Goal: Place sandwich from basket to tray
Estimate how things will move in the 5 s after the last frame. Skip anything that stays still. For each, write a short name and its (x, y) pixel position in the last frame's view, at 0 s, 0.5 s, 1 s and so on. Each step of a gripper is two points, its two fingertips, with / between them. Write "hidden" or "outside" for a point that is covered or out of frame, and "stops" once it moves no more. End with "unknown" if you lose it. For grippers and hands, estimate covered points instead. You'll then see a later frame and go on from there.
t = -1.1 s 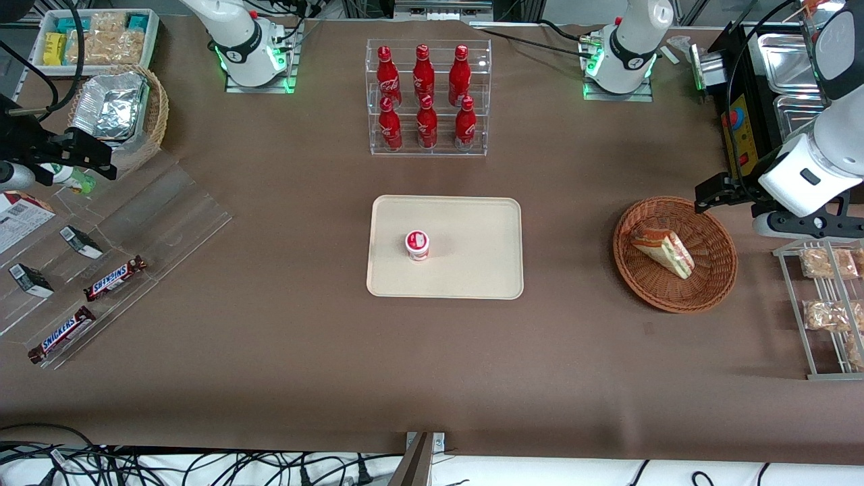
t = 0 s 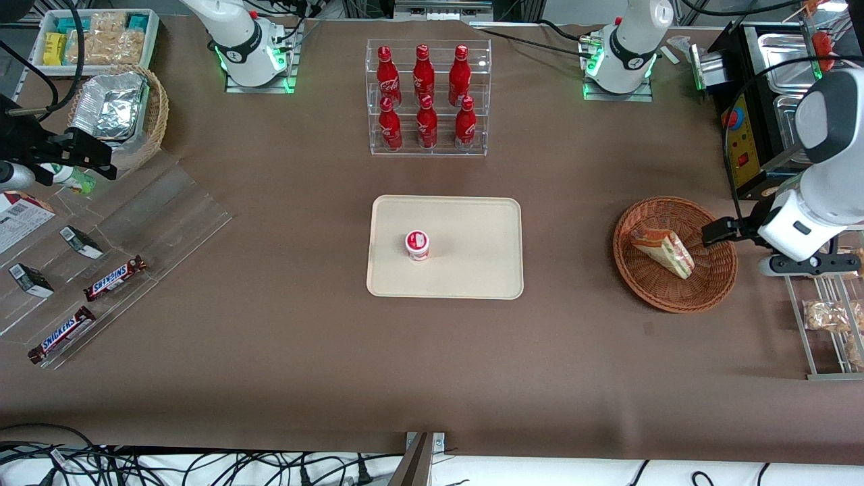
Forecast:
wrapped triangular sandwich: (666, 251) (666, 251) (666, 251) (666, 251) (666, 251) (666, 252) (668, 255) (677, 252) (624, 245) (541, 234) (504, 232)
gripper: (706, 242)/(754, 240) (689, 255)/(726, 241) (675, 257)/(705, 236) (667, 257)/(692, 232) (659, 261)/(681, 235) (652, 261)/(673, 237) (657, 255)/(665, 245) (674, 245)/(680, 240) (618, 239)/(626, 236) (533, 217)/(542, 217) (498, 217)/(506, 218)

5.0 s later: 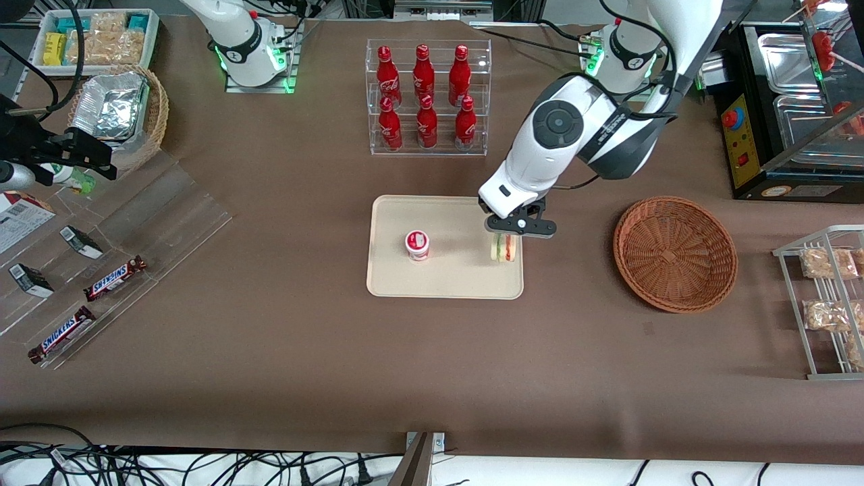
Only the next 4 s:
wrapped triangular sandwich: (504, 232) (490, 242) (480, 234) stops
gripper: (498, 217)/(506, 218) (487, 229)/(494, 230) (477, 224)/(484, 225) (475, 225)/(487, 226) (471, 235)/(507, 233) (509, 253)/(550, 241) (552, 268)/(593, 250) (580, 266)/(621, 248) (634, 243)/(680, 228)

